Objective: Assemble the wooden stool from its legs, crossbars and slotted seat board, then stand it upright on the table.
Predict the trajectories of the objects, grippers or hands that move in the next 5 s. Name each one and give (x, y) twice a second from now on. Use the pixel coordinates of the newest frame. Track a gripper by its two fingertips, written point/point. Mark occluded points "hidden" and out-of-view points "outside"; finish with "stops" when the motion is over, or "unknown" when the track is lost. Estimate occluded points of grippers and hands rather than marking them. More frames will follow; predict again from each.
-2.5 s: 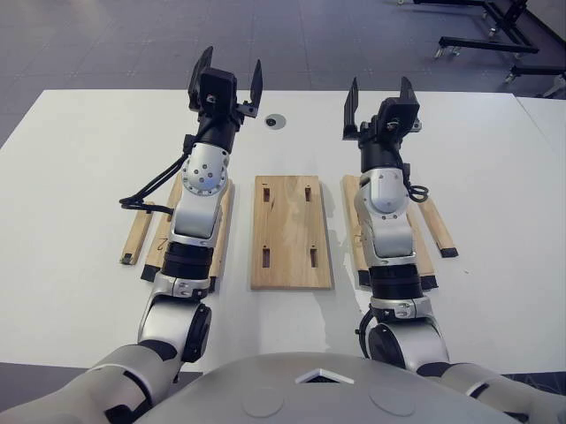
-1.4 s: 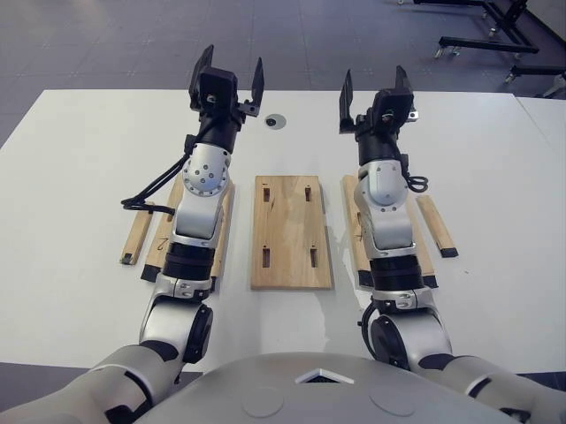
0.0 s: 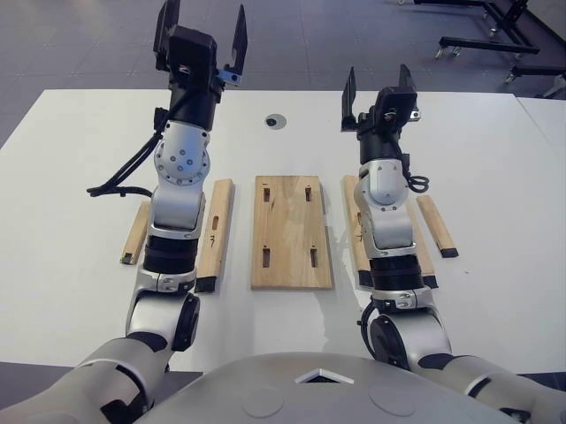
short wooden crossbar: (437, 226) hidden hidden (437, 226) (437, 226) (438, 228) (435, 159) (302, 100) (270, 119) (267, 129) (265, 123)
left gripper: (175, 0)/(242, 4) (177, 34)/(236, 39) (180, 67)/(230, 74) (175, 100)/(225, 102) (180, 110)/(228, 113) (175, 113)/(225, 115) (179, 111)/(224, 110) (260, 99)/(287, 90) (281, 103)/(294, 97) (282, 104)/(294, 99) (277, 98)/(286, 95)
right gripper: (353, 66)/(402, 64) (368, 80)/(417, 78) (383, 94)/(431, 92) (425, 157)/(468, 155) (427, 225)/(463, 223) (432, 236)/(450, 232) (429, 171)/(448, 169) (305, 125)/(321, 110) (278, 143)/(290, 128) (274, 150)/(287, 135) (275, 149)/(288, 132)

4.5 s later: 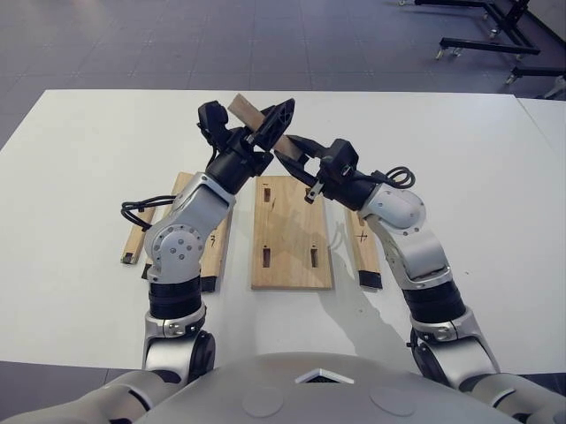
short wooden crossbar: (267, 129) (265, 123) (263, 117) (203, 113) (156, 168) (148, 186) (151, 189) (153, 190) (152, 190) (150, 190) (146, 189)
left gripper: (282, 104)/(294, 99) (277, 98)/(286, 95) (272, 93)/(279, 91) (207, 87)/(213, 85) (158, 146)/(164, 145) (150, 164)/(156, 164) (153, 167)/(160, 167) (155, 168)/(161, 168) (154, 169)/(161, 169) (152, 169)/(158, 169) (148, 169)/(154, 169)
right gripper: (274, 150)/(287, 135) (275, 149)/(288, 132) (275, 148)/(289, 129) (295, 147)/(327, 114) (292, 147)/(330, 115) (286, 153)/(324, 120) (283, 156)/(320, 122) stops

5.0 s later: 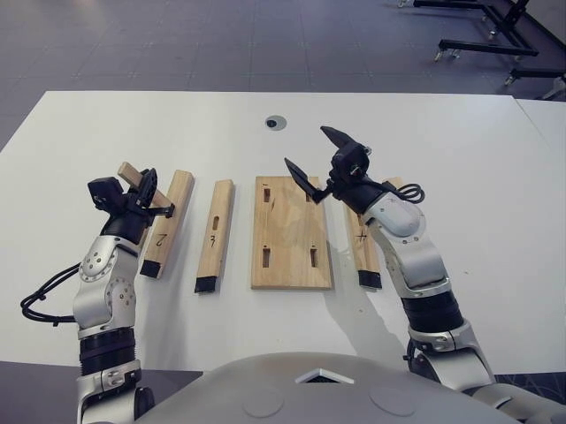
short wooden crossbar: (146, 189) (146, 188) (145, 187) (145, 193) (158, 197) (166, 196) stops
left gripper: (148, 169)/(154, 169) (147, 168)/(154, 168) (147, 167)/(154, 167) (145, 175)/(153, 174) (160, 178)/(167, 178) (169, 178)/(176, 179) (167, 180)/(177, 182) (136, 123)/(157, 124) (119, 71)/(142, 68) (121, 75)/(144, 73) (127, 95)/(149, 93)

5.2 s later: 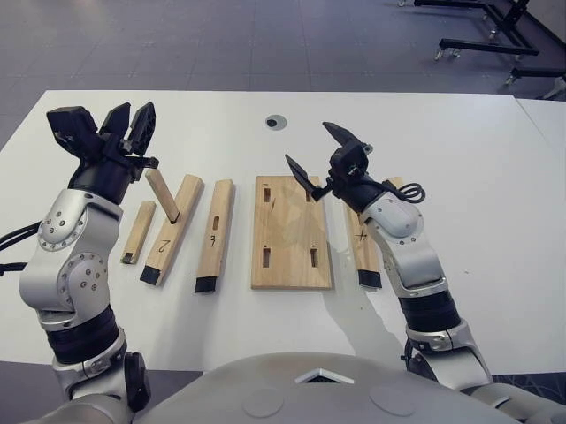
short wooden crossbar: (163, 194) (162, 196) (160, 197) (159, 196) (159, 195) (158, 195) (158, 194) (157, 194) (157, 194) (161, 194) (163, 172)
wooden leg marked 2: (172, 230) (172, 230) (172, 230) (172, 230) (172, 230) (172, 230) (172, 230) (172, 230) (172, 230) (174, 230) (180, 208)
left gripper: (129, 102)/(151, 102) (148, 118)/(168, 118) (158, 127)/(177, 127) (157, 122)/(176, 122) (159, 112)/(178, 111) (153, 101)/(173, 100) (148, 90)/(168, 90) (148, 138)/(172, 139) (149, 201)/(179, 204) (153, 242)/(182, 246) (161, 224)/(184, 227)
right gripper: (286, 155)/(323, 123) (282, 154)/(319, 122) (280, 153)/(318, 121) (281, 151)/(320, 120) (283, 151)/(322, 121) (284, 148)/(323, 118) (285, 145)/(324, 115) (291, 147)/(330, 118) (297, 150)/(337, 121) (301, 152)/(341, 124) (303, 148)/(342, 123)

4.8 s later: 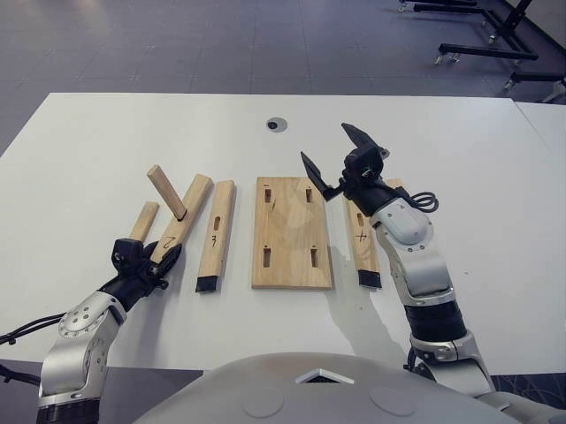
short wooden crossbar: (166, 193) (157, 142) (181, 57) (215, 80) (251, 76) (289, 55) (294, 83) (301, 114) (299, 132) (294, 144) (294, 147)
wooden leg marked 2: (178, 228) (183, 178) (252, 108) (272, 134) (302, 132) (338, 113) (348, 109) (354, 122) (351, 136) (345, 146) (343, 148)
left gripper: (159, 241)/(181, 244) (164, 199)/(187, 201) (215, 153)/(231, 164) (232, 168)/(247, 182) (241, 175)/(255, 191) (244, 176)/(258, 195) (231, 175)/(243, 183) (222, 178)/(235, 182) stops
right gripper: (301, 152)/(341, 124) (308, 143)/(343, 123) (346, 103)/(333, 90) (343, 76)/(324, 69) (367, 56)/(347, 49) (411, 40)/(392, 32) (371, 67)/(371, 46) (360, 94)/(363, 69) (354, 113)/(355, 87) (347, 126)/(347, 100) (347, 122)/(347, 97)

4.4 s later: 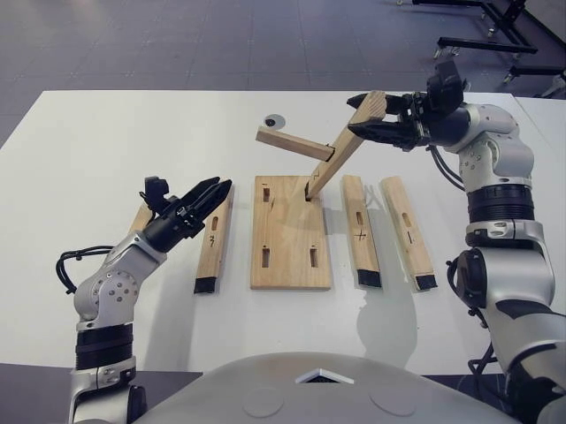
wooden leg marked 1: (409, 232) (409, 232) (409, 232) (409, 232) (409, 232) (406, 232) (403, 231) (411, 175) (408, 76) (335, 35) (242, 89)
left gripper: (219, 178)/(232, 180) (220, 178)/(233, 181) (221, 178)/(234, 181) (210, 182)/(228, 184) (191, 187)/(217, 189) (187, 193)/(215, 194) (191, 200)/(220, 200) (182, 189)/(212, 189) (176, 160)/(207, 164) (197, 137)/(220, 149) (223, 134)/(235, 151)
right gripper: (348, 126)/(347, 101) (347, 123)/(347, 97) (346, 120)/(347, 94) (352, 137)/(365, 117) (362, 167)/(395, 158) (375, 199)/(412, 194) (389, 233)/(418, 226) (402, 195)/(429, 189) (396, 105)/(426, 98) (340, 89)/(365, 70) (280, 165)/(293, 137)

